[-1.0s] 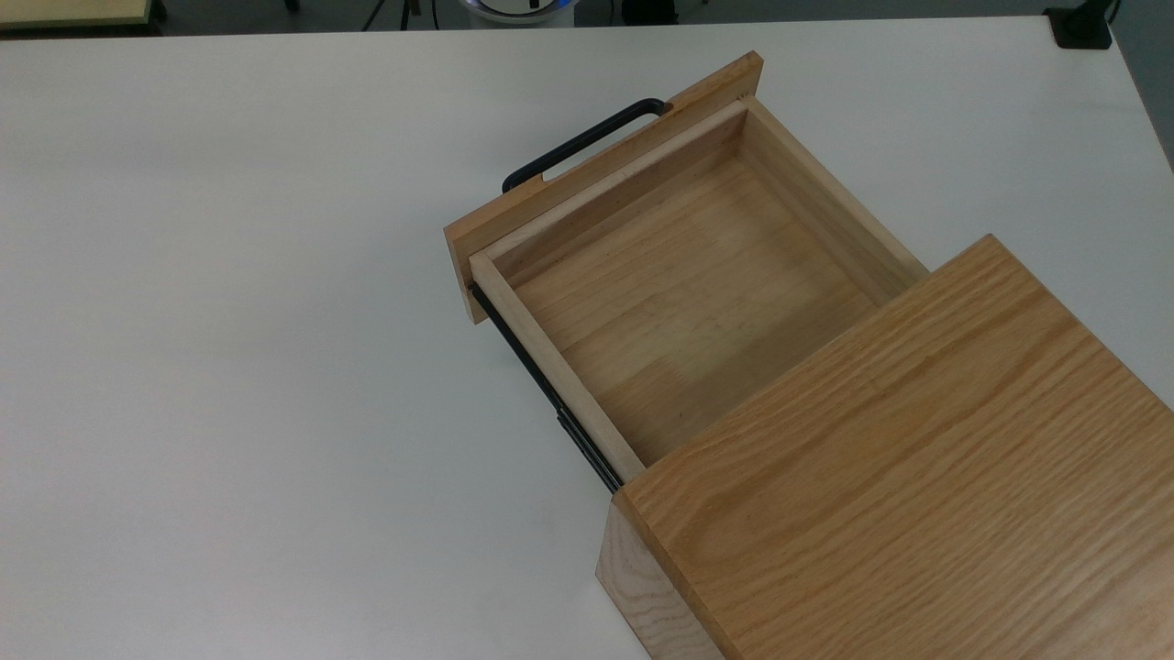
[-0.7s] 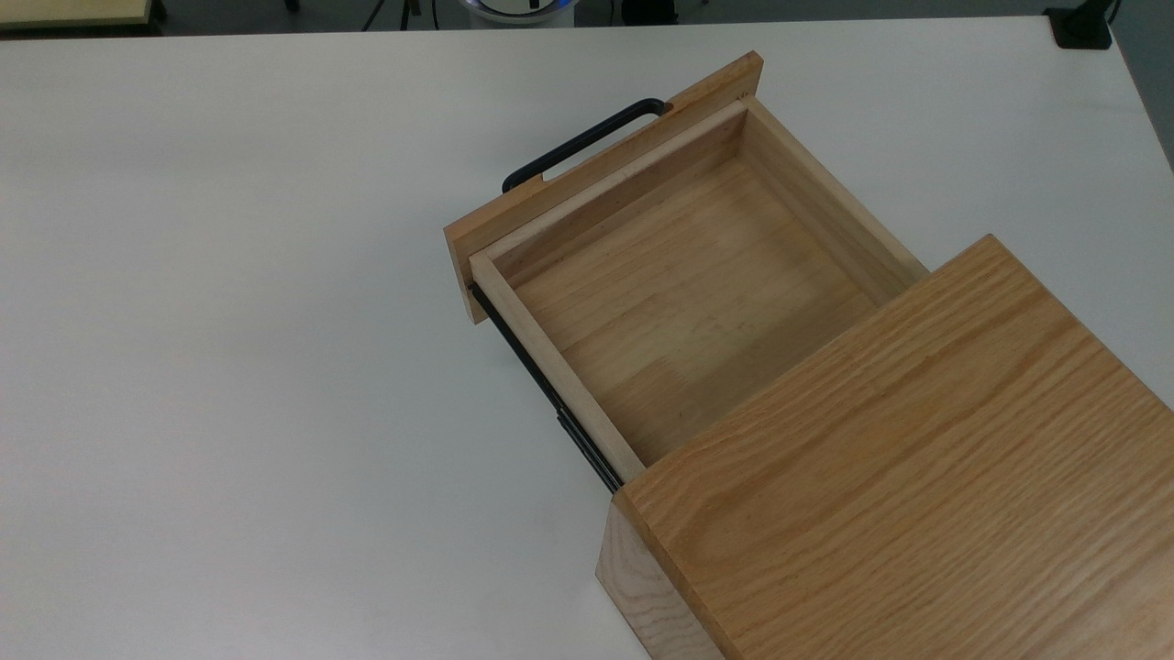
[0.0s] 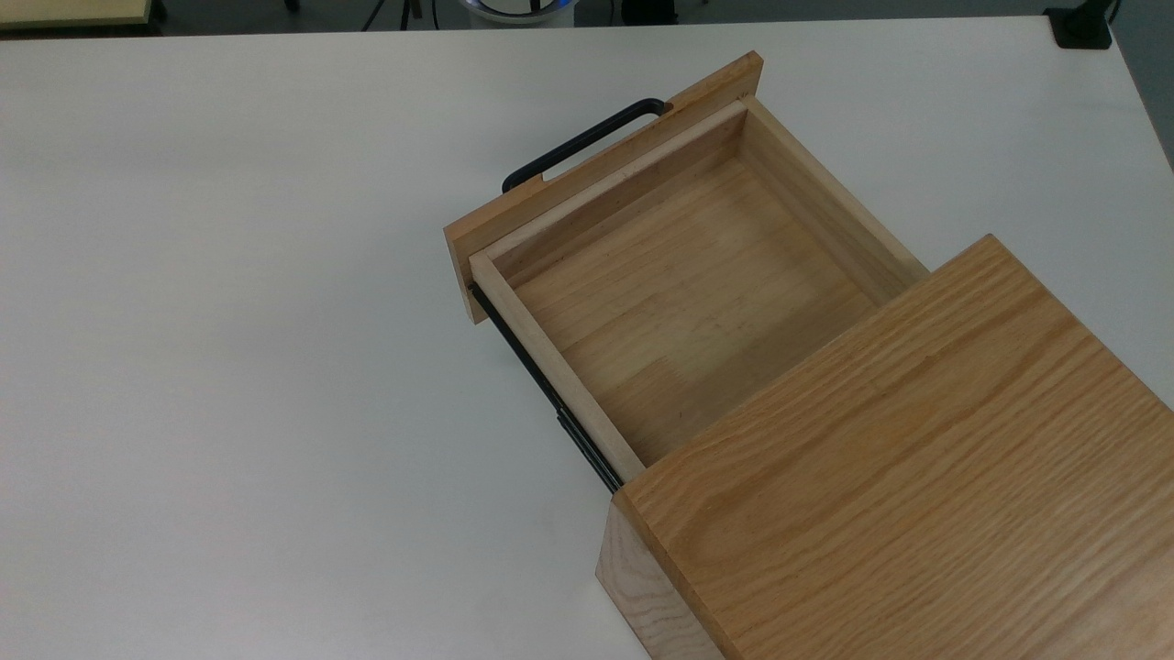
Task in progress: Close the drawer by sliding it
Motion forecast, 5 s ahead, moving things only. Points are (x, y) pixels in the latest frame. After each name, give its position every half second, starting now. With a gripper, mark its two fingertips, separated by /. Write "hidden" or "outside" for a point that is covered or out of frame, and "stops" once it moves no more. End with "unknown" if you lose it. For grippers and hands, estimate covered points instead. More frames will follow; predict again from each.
wooden drawer with black handle: (693, 293) (693, 293) (693, 293) (693, 293) (723, 329) (779, 394) (839, 462) (882, 511) (895, 526) stops
gripper: (424, 14)/(530, 8) (427, 32)/(527, 9) (482, 98)/(543, 76) (547, 126)/(551, 126) (581, 181)/(581, 181) (606, 257)/(607, 257) (661, 318)/(662, 319) (701, 384)/(701, 384) (672, 372)/(673, 372) (544, 183)/(605, 219) outside/(581, 33)

